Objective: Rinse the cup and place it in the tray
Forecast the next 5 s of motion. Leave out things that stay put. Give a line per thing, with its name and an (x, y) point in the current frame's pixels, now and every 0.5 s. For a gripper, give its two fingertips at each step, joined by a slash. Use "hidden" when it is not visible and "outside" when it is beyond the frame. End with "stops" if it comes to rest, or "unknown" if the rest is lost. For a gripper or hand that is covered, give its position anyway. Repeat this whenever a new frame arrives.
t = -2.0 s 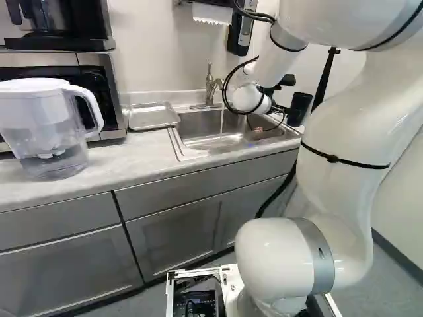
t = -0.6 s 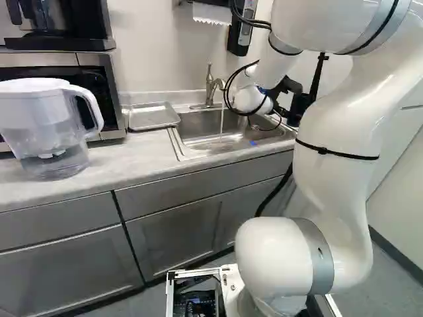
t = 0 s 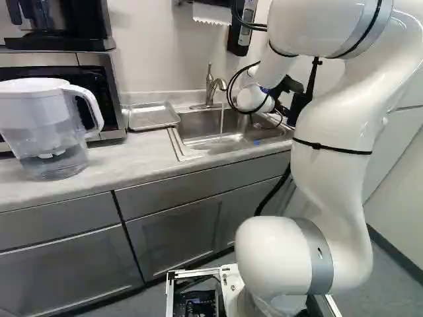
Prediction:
dark cup: (299, 110) (299, 110) (299, 108) (300, 105) (300, 100) (294, 93) (287, 91) (281, 91) (276, 91) (270, 92) (265, 91)
black robot gripper: (290, 107)/(306, 116) (292, 107)/(305, 114) (294, 106)/(305, 112) (295, 103)/(306, 109) (295, 98)/(306, 104) (289, 93)/(301, 98) (281, 92)/(295, 97) (275, 92)/(290, 96) (269, 92)/(285, 96) (263, 92)/(279, 96) (257, 91)/(274, 95)

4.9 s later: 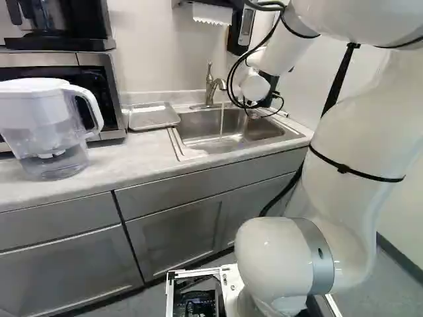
black robot gripper: (258, 92)/(276, 95) (251, 90)/(269, 94) (245, 89)/(263, 92) (241, 90)/(259, 93) (239, 93)/(257, 96) (236, 98)/(253, 101) (230, 103)/(248, 106) (225, 108)/(243, 111) (220, 109)/(238, 111) (216, 109)/(235, 112) (216, 109)/(235, 112)

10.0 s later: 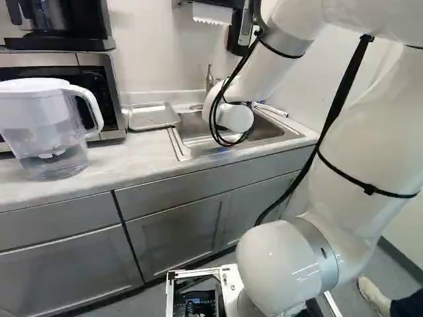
black robot gripper: (216, 109)/(235, 112) (216, 109)/(235, 112) (210, 108)/(229, 111) (204, 105)/(223, 107) (198, 98)/(218, 100) (198, 91)/(218, 92) (198, 88)/(217, 90) (200, 86)/(216, 92) (202, 83)/(214, 95) (204, 81)/(212, 98) (207, 81)/(210, 98)

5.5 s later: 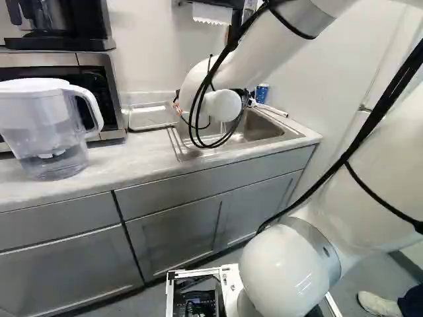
black robot gripper: (210, 80)/(207, 99) (213, 81)/(204, 98) (216, 84)/(201, 96) (217, 87)/(200, 93) (217, 87)/(200, 93) (215, 83)/(202, 96) (213, 81)/(204, 98) (210, 80)/(208, 99) (207, 80)/(210, 99) (204, 81)/(213, 98) (202, 83)/(215, 96)

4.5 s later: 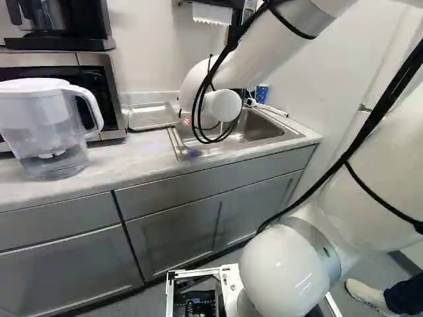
black robot gripper: (204, 81)/(213, 98) (202, 83)/(215, 96) (200, 85)/(217, 94) (198, 87)/(217, 90) (195, 88)/(214, 89) (187, 86)/(206, 86) (175, 85)/(195, 85) (167, 89)/(186, 89) (160, 90)/(179, 90) (156, 90)/(175, 90) (156, 95)/(175, 95)

